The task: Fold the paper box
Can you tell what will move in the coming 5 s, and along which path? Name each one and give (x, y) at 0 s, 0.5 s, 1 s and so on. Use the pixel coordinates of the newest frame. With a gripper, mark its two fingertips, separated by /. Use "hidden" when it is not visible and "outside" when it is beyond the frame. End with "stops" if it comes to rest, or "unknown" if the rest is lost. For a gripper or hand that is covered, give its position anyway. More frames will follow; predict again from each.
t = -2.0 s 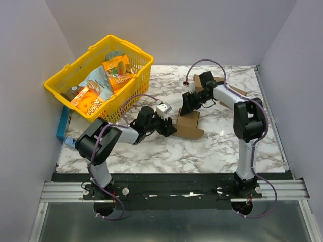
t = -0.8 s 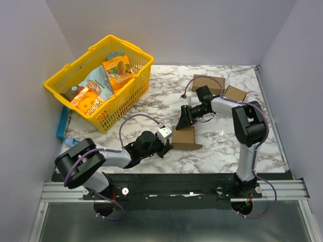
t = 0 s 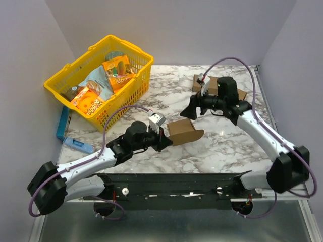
small brown cardboard box: (183, 132) (176, 147) (173, 153) (171, 152) (171, 149) (171, 144) (168, 140) stops
robot's left gripper: (173, 142)/(173, 142) (162, 150)/(162, 150) (161, 155)/(161, 155) (160, 155)/(160, 155) (156, 147)/(162, 147) (138, 131)/(149, 133) (136, 129)/(147, 132) (143, 124)/(154, 132) (148, 122)/(159, 135) (151, 124)/(157, 131) (154, 128)/(156, 130)
robot's right gripper: (180, 114)/(188, 106) (171, 146)/(177, 130) (170, 161)/(173, 143) (168, 163)/(170, 147) (168, 159)/(171, 146) (169, 148)/(172, 136) (164, 145)/(168, 130) (172, 135)/(180, 120) (178, 139)/(185, 128) (180, 137)/(184, 131) (182, 134)/(183, 133)

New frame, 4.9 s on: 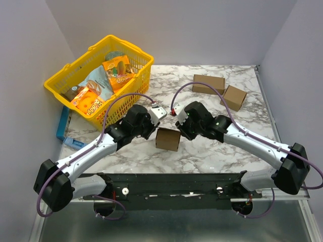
robot's left gripper: (153, 127)/(156, 130) (157, 129)/(157, 129) (159, 127)/(159, 127) (160, 127)/(160, 127) (161, 128)/(161, 128) (162, 127)/(162, 127) (162, 127)/(162, 127) (161, 128)/(161, 128) stops

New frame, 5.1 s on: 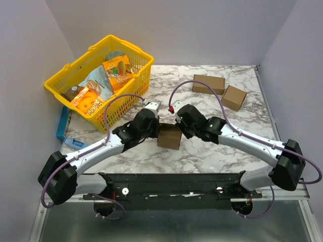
small brown cardboard box: (170, 136) (172, 137) (174, 138) (174, 139) (175, 138) (178, 136) (180, 135) stops
robot's left gripper: (160, 130)/(160, 130) (162, 132)/(162, 132) (164, 133)/(164, 133) (164, 133)/(164, 133) (165, 134)/(165, 134) (167, 135)/(167, 135) stops
robot's right gripper: (184, 129)/(184, 129) (185, 129)/(185, 129) (187, 134)/(191, 132) (188, 134)/(194, 130) (190, 131)/(190, 131) (188, 130)/(188, 130) stops

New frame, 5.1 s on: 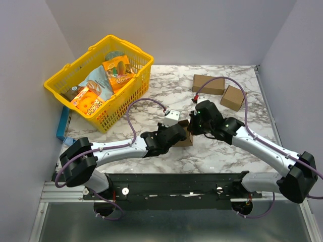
robot's left gripper: (167, 134)/(167, 134) (168, 134)/(168, 134) (169, 134)/(169, 134) (170, 133)/(170, 133) (167, 133)/(172, 135) (160, 130)/(174, 136) (163, 133)/(177, 140) (161, 123)/(174, 124) (164, 124)/(176, 123) (167, 130)/(173, 129) (167, 132)/(175, 131)
robot's right gripper: (188, 129)/(188, 129) (188, 129)/(188, 129) (191, 131)/(191, 131) (191, 137)/(205, 134) (189, 124)/(204, 124) (187, 125)/(201, 126) (187, 126)/(199, 128) (187, 126)/(199, 128) (187, 124)/(199, 126) (189, 126)/(196, 128) (190, 129)/(195, 130)

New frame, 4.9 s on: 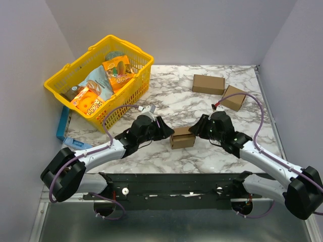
small brown cardboard box: (182, 138) (182, 138) (182, 138) (184, 136) (186, 137) (186, 137) (186, 137) (188, 139) (189, 140) (194, 133) (204, 112)
robot's left gripper: (168, 132)/(174, 131) (169, 134)/(175, 133) (171, 135)/(174, 134) (173, 134)/(175, 134) (174, 134)/(176, 135) (174, 134)/(176, 135) (174, 135)/(176, 135) (175, 136)/(176, 137) (176, 151)/(179, 153) (180, 153)/(190, 158) (193, 118)/(200, 120)
robot's right gripper: (190, 129)/(195, 130) (190, 129)/(194, 130) (191, 129)/(194, 130) (192, 128)/(196, 129) (191, 129)/(199, 131) (199, 132)/(207, 135) (199, 135)/(204, 136) (198, 135)/(202, 136) (201, 146)/(206, 149) (200, 149)/(209, 153) (202, 142)/(211, 146)

